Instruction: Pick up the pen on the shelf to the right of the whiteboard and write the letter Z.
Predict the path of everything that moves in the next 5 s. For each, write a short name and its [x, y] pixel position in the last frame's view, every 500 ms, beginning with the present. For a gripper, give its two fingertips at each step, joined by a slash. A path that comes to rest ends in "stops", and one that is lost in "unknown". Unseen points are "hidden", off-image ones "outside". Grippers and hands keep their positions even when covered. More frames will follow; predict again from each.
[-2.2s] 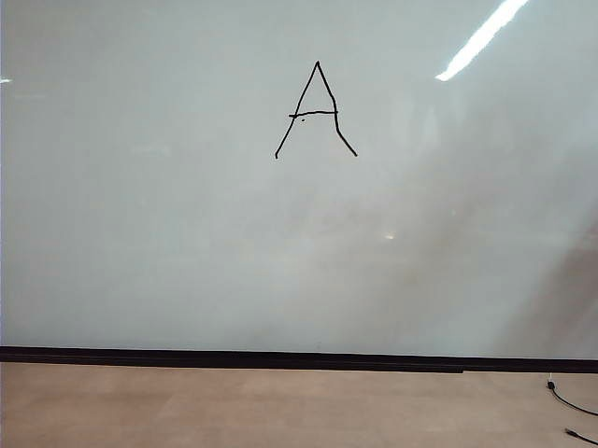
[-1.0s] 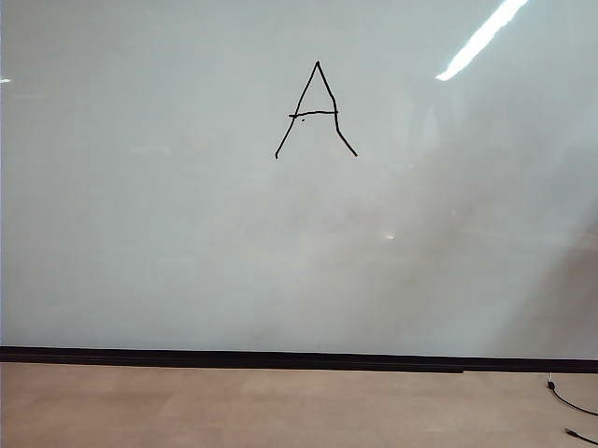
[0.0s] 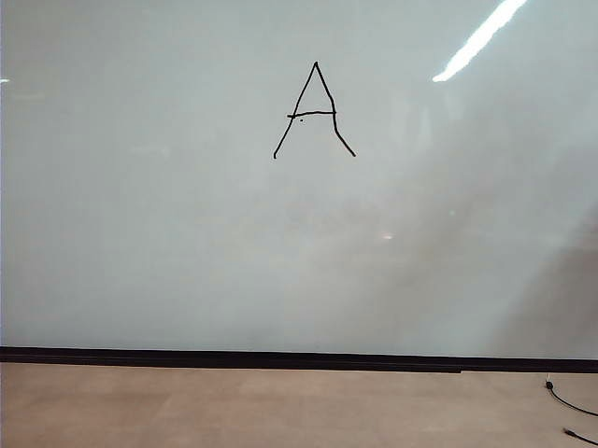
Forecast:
white marker pen: hidden hidden [591, 152] [473, 122] [427, 89] [400, 81] [374, 121] [384, 95] [404, 63] [436, 38] [448, 30]
robot's right gripper: outside outside outside [482, 115]/[488, 115] [412, 63]/[417, 65] [432, 65]/[435, 67] [390, 111]/[394, 113] [379, 99]/[382, 101] [427, 61]/[431, 63] [466, 14]/[470, 16] [475, 15]/[478, 18]

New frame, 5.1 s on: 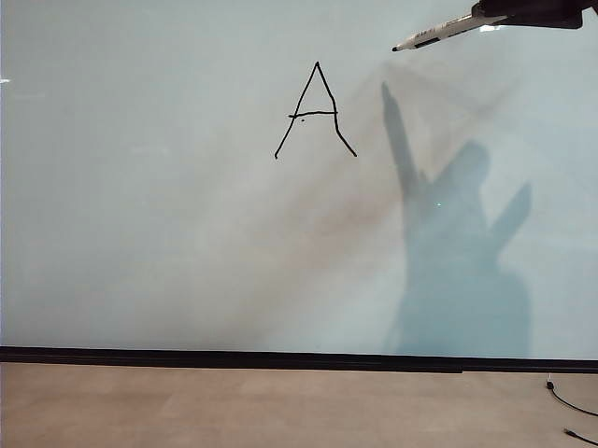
white marker pen: [448, 30] [449, 38] [442, 34] [440, 37] [438, 41] [453, 36] [483, 30] [478, 47] [454, 95] [447, 105] [456, 83]
robot's right gripper: [474, 13]/[477, 16] [476, 16]/[480, 19] [462, 14]/[466, 16] [453, 23]/[457, 26] [457, 25]/[462, 27] [470, 20]/[474, 21] [514, 6]/[519, 8] [490, 19]/[494, 21] [464, 76]/[468, 77] [463, 85]/[467, 86] [474, 63]/[478, 63]

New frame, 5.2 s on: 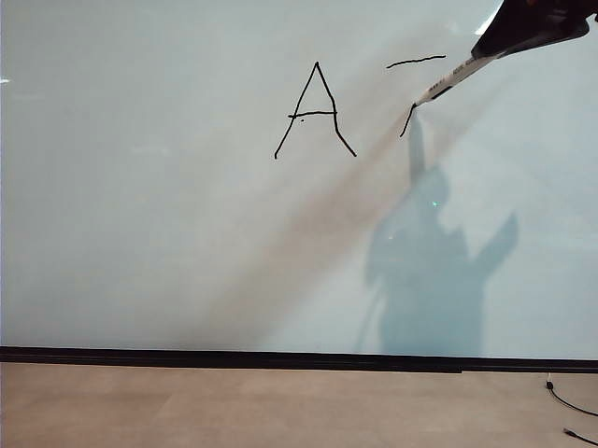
white marker pen: [459, 75] [471, 52] [480, 35] [486, 30] [473, 55] [445, 104] [442, 115] [452, 111] [472, 109] [497, 99] [524, 79]
robot's right gripper: [477, 54]/[482, 54] [488, 30]/[493, 30] [497, 15]/[502, 15] [504, 2]/[509, 2] [494, 13]/[498, 13] [449, 99]/[454, 99] [456, 103]/[461, 103] [469, 97]/[474, 97] [488, 94]/[494, 94] [516, 86]/[521, 86] [522, 33]/[528, 33]

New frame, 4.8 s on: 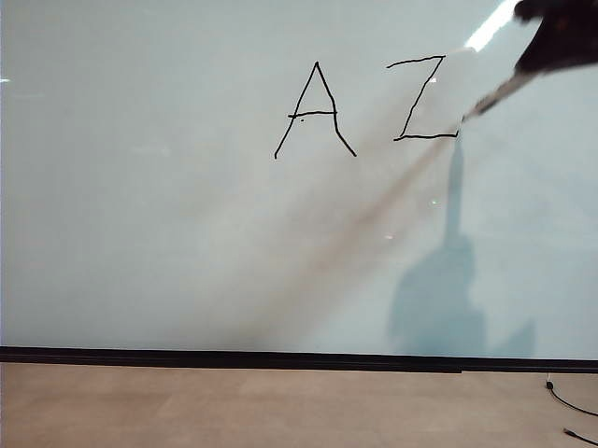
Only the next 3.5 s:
white marker pen: [505, 91] [562, 56] [596, 52] [591, 124] [592, 133] hidden hidden hidden
robot's right gripper: [518, 68]/[524, 68] [594, 13]/outside outside outside outside outside outside outside

